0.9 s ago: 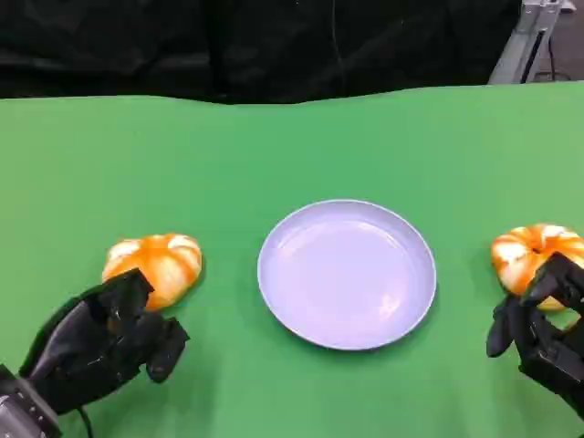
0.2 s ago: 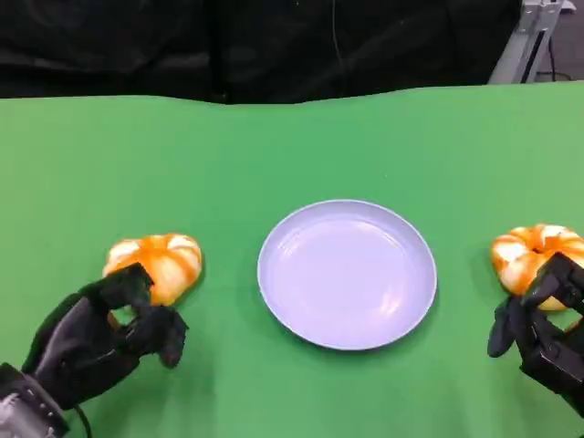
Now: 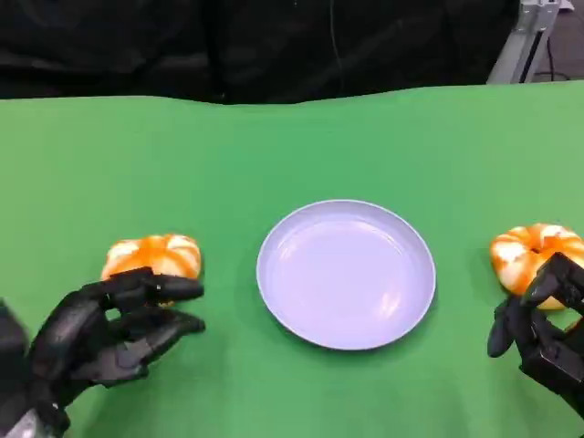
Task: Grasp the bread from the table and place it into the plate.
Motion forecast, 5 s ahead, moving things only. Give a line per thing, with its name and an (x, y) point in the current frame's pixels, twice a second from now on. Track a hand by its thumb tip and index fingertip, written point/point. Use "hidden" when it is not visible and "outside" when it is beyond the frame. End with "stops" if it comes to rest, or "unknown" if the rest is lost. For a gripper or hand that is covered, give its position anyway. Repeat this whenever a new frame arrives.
orange and white croissant bread: (152, 271) (152, 271) (152, 271) (154, 270) (156, 270) (166, 263) (212, 232) (257, 200) (317, 209) (336, 241) (351, 273)
hand on the left: (201, 325)/(201, 289) (182, 318)/(192, 214) (169, 301)/(185, 222) (166, 296)/(182, 229) (162, 291)/(178, 236) (169, 282)/(184, 236) (214, 257)/(227, 209) (258, 232)/(270, 182) (310, 239)/(333, 195) (325, 269)/(356, 228) (332, 277)/(363, 216)

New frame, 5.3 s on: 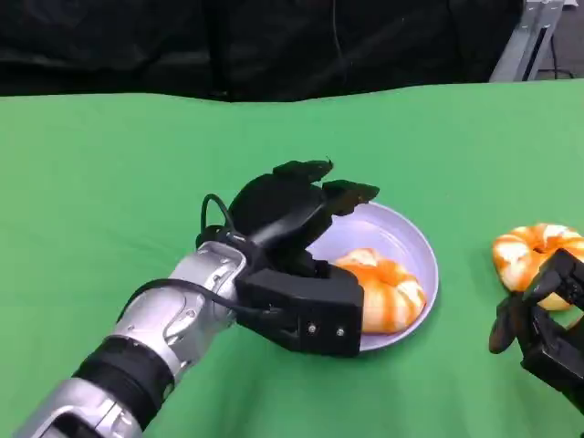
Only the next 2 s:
hand on the left: (345, 274)/(376, 191) (356, 257)/(369, 162) (270, 291)/(250, 209) (187, 357)/(168, 271) (149, 380)/(136, 292)

